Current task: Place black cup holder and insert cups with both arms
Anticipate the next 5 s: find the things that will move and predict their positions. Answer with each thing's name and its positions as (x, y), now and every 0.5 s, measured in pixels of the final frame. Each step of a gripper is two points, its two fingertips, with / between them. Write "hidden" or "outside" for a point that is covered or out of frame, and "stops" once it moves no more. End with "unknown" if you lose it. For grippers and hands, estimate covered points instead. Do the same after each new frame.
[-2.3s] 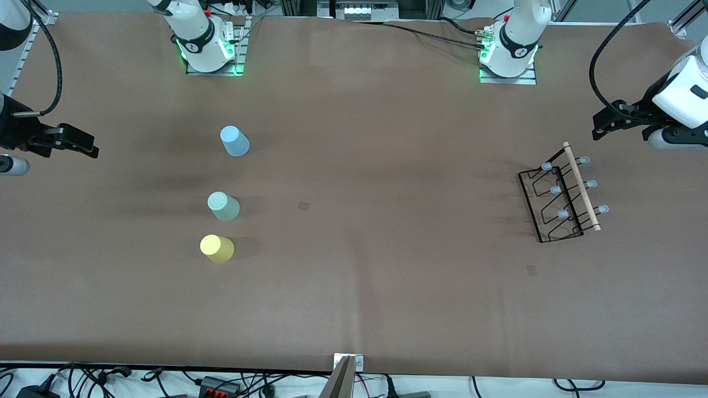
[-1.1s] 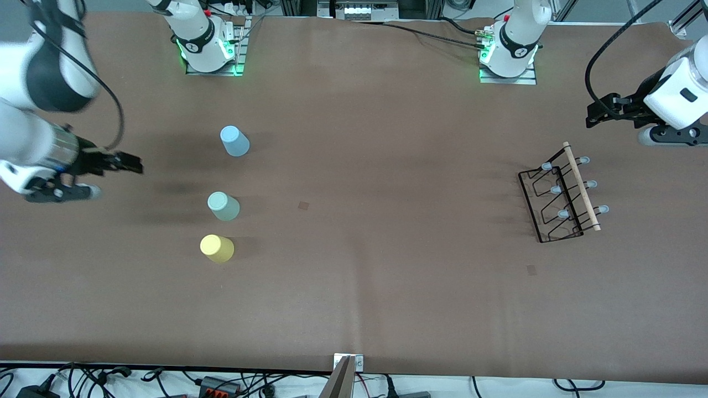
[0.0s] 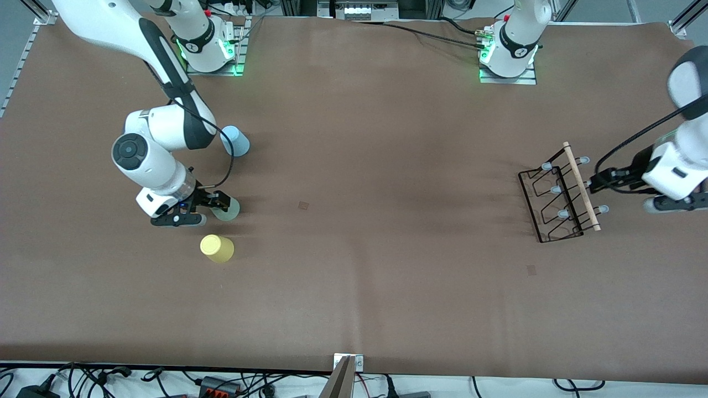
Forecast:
black wire cup holder with wooden handle: (562, 196) (562, 196) (562, 196) (562, 196) (551, 192) (538, 187) (517, 184) (454, 187) (391, 190) (385, 190) (383, 189)
pale green cup: (223, 206) (223, 206) (223, 206) (223, 206) (216, 203) (207, 199) (197, 193) (180, 175) (163, 157) stops
robot's left gripper: (592, 190)/(628, 186) (578, 178)/(600, 175) (573, 179)/(592, 177) (565, 182)/(583, 180) (572, 182)/(577, 182) (603, 169)/(610, 169) (515, 160)/(522, 162) (428, 164)/(434, 166) (388, 172)/(394, 173) (382, 173)/(388, 173) (381, 173)/(389, 174)
robot's right gripper: (195, 211)/(224, 209) (203, 208)/(232, 206) (206, 205)/(234, 203) (206, 204)/(235, 203) (214, 205)/(235, 203) (211, 203)/(232, 201) (180, 188)/(203, 185) (152, 161)/(177, 159) (142, 151)/(169, 149) stops

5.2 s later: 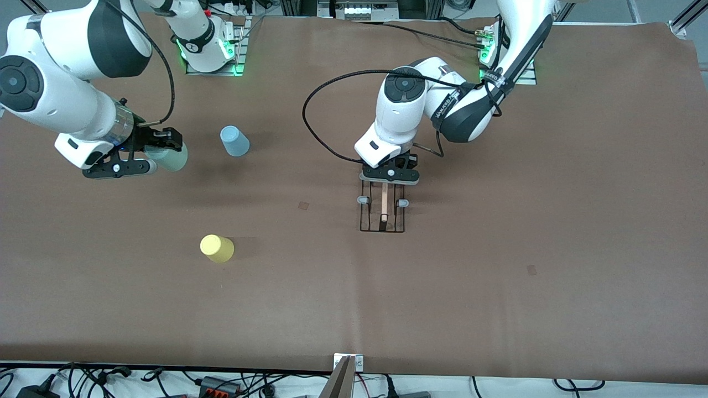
pale green cup: (169, 155) (225, 144) (306, 128) (343, 137) (358, 146) (364, 151) (365, 159) stops
robot's left gripper: (378, 174)/(392, 175) (414, 169)/(451, 171) (507, 185)/(551, 185) (581, 188)/(624, 190) (583, 187)/(625, 190) (583, 188)/(625, 190) (591, 189)/(634, 192) (601, 190)/(644, 191) stops
robot's right gripper: (151, 150)/(178, 148) (206, 135)/(232, 137) (296, 114)/(319, 121) (335, 125)/(357, 134) (348, 134)/(369, 143) (356, 140)/(377, 147) (350, 146)/(379, 156) (287, 174)/(321, 182) (199, 211)/(235, 210) (185, 226)/(219, 220) (184, 249)/(216, 244)

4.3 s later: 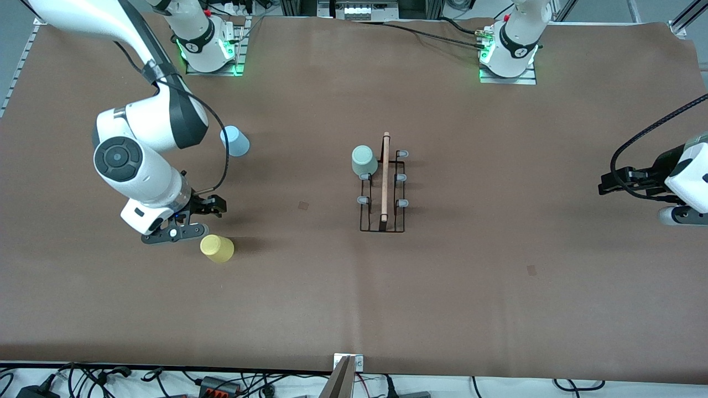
yellow cup: (217, 248) (217, 248) (217, 248) (217, 248) (226, 237) (283, 213) (348, 202) (363, 205) stops
robot's left gripper: (601, 190)/(645, 191) (602, 190)/(645, 191) (602, 190)/(646, 191) (602, 190)/(646, 191) (602, 190)/(646, 191) (602, 190)/(646, 191) (602, 190)/(646, 191) (604, 188)/(649, 190) (602, 168)/(646, 173) (601, 149)/(646, 156) (601, 147)/(646, 153)
robot's right gripper: (183, 220)/(218, 215) (182, 242)/(215, 237) (190, 250)/(221, 245) (201, 246)/(225, 242) (197, 245)/(219, 241) (272, 197)/(297, 197) (341, 192)/(365, 194) (353, 196)/(376, 197) (344, 199)/(376, 200) (275, 204)/(312, 212) (124, 181)/(166, 187)

